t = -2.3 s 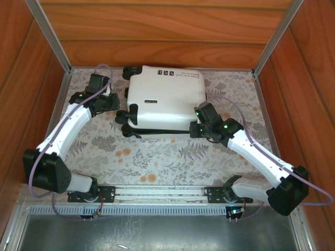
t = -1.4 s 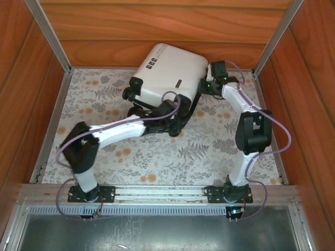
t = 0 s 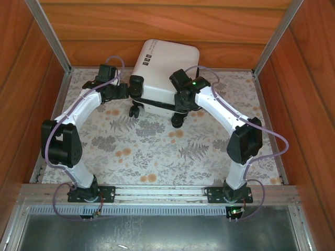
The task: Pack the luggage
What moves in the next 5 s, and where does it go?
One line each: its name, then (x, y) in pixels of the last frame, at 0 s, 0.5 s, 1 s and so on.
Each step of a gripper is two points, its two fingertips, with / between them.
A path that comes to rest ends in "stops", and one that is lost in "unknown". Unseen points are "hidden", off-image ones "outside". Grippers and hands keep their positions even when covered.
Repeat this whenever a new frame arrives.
white wheeled suitcase: (164, 81) (176, 86) (179, 87) (180, 87) (180, 87) (181, 87) (182, 87) (182, 87) (182, 87) (180, 88) (176, 92)
robot's left gripper: (120, 92)/(130, 92) (152, 101)/(161, 104) (131, 102)/(148, 107) (128, 123)/(141, 126) (136, 115)/(145, 120) (148, 111)/(152, 120) (153, 107)/(156, 115) (159, 108)/(161, 115) (160, 110)/(160, 110) (159, 115)/(159, 115) (161, 127)/(161, 127)
robot's right gripper: (181, 106)/(191, 105) (210, 103)/(225, 103) (187, 105)/(203, 103) (160, 113)/(174, 110) (166, 112)/(173, 109) (169, 112)/(176, 109) (172, 112)/(179, 109) (172, 112)/(179, 109) (171, 113)/(178, 110) (167, 110)/(174, 107) (159, 114)/(166, 112)

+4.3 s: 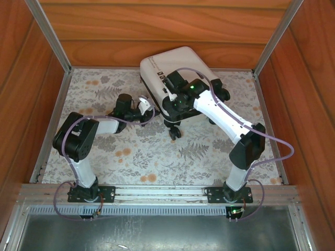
white wheeled suitcase: (182, 87) (178, 90) (173, 94) (168, 96) (165, 96) (165, 96) (165, 97) (165, 97) (164, 96) (161, 95) (159, 94)
robot's left gripper: (160, 113)/(160, 113) (161, 121)/(161, 122) (160, 130)/(160, 130) (162, 129)/(162, 129) (182, 122)/(182, 122) (191, 118)/(191, 118) (195, 126)/(195, 126) (181, 135)/(191, 150) (154, 116)/(173, 129) (127, 121)/(144, 125) (119, 105)/(140, 109)
robot's right gripper: (169, 112)/(176, 109) (163, 110)/(171, 108) (155, 117)/(162, 116) (138, 117)/(146, 117) (131, 115)/(139, 115) (127, 118)/(139, 114) (164, 97)/(181, 92) (193, 116)/(209, 116) (192, 117)/(206, 115) (193, 115)/(201, 114) (183, 108)/(195, 107)

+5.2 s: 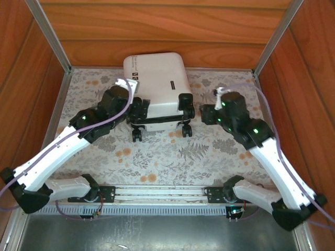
white wheeled suitcase: (158, 93) (158, 93) (158, 93) (158, 93) (156, 92) (155, 91) (154, 90) (154, 89) (154, 89) stops
robot's left gripper: (127, 95)/(149, 101) (175, 97)/(194, 107) (182, 103)/(198, 109) (182, 107)/(196, 110) (185, 107)/(194, 108) (183, 106)/(192, 106) (180, 102)/(189, 103) (180, 102)/(189, 103) stops
robot's right gripper: (199, 108)/(211, 108) (220, 123)/(235, 125) (224, 128)/(237, 132) (220, 135)/(231, 137) (205, 138)/(214, 138) (194, 137)/(203, 136) (184, 132)/(194, 131) (174, 125)/(183, 124) (175, 122)/(182, 120) (170, 122)/(173, 120) (170, 120)/(171, 119)

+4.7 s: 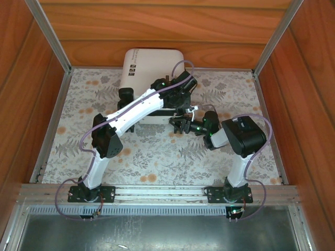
white wheeled suitcase: (153, 87) (152, 87) (152, 86) (151, 86) (149, 87) (152, 89) (155, 91) (148, 87) (141, 83) stops
robot's left gripper: (178, 102)/(186, 102) (178, 102)/(186, 102) (177, 101)/(185, 102) (174, 101)/(182, 101) (166, 103)/(174, 103) (167, 106)/(174, 106) (168, 110)/(175, 110) (163, 110)/(169, 108) (156, 97)/(161, 93) stops
robot's right gripper: (170, 121)/(172, 119) (169, 120)/(170, 119) (169, 118)/(170, 117) (168, 116)/(168, 116) (168, 119)/(168, 119) (170, 121)/(170, 121) (171, 126)/(171, 126) (180, 127)/(180, 127) (176, 114)/(179, 117) (157, 126)/(166, 123) (157, 115)/(164, 113)

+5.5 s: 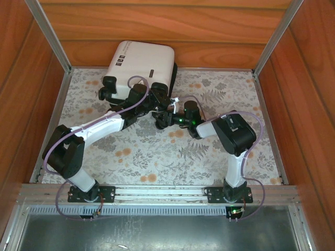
white wheeled suitcase: (140, 81) (140, 81) (140, 81) (139, 82) (137, 86) (135, 91) (138, 99) (146, 101) (143, 101) (138, 100) (135, 103)
robot's left gripper: (158, 97)/(163, 93) (158, 97)/(163, 93) (158, 97)/(163, 93) (157, 98)/(162, 95) (151, 103)/(157, 101) (143, 111)/(149, 112) (139, 122)/(145, 127) (138, 126)/(142, 134) (138, 125)/(140, 135) (139, 124)/(140, 134) (138, 126)/(139, 136)
robot's right gripper: (153, 116)/(157, 114) (153, 116)/(155, 115) (154, 115)/(155, 114) (155, 112)/(155, 112) (160, 116)/(160, 116) (163, 117)/(163, 117) (181, 105)/(181, 105) (197, 98)/(197, 98) (191, 91)/(191, 91) (184, 86)/(184, 86) (176, 78)/(179, 76)

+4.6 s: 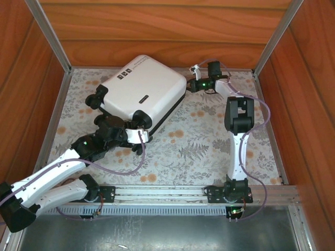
white wheeled suitcase: (138, 100) (134, 104) (134, 106) (134, 105) (137, 102) (147, 90) (145, 88) (144, 88) (143, 87) (141, 85) (139, 83)
robot's left gripper: (139, 124)/(140, 134) (137, 129)/(139, 142) (118, 109)/(137, 123) (84, 131)/(102, 125) (92, 121)/(108, 117) (95, 67)/(114, 64) (77, 83)/(98, 77) (92, 127)/(108, 118) (100, 125)/(114, 116) (102, 121)/(116, 113) (102, 122)/(115, 113)
robot's right gripper: (183, 85)/(183, 85) (177, 75)/(181, 73) (180, 65)/(181, 65) (172, 70)/(172, 70) (180, 88)/(180, 88) (178, 115)/(179, 114) (189, 110)/(196, 112) (178, 114)/(182, 118) (173, 114)/(175, 116) (173, 112)/(177, 115) (170, 109)/(172, 110)

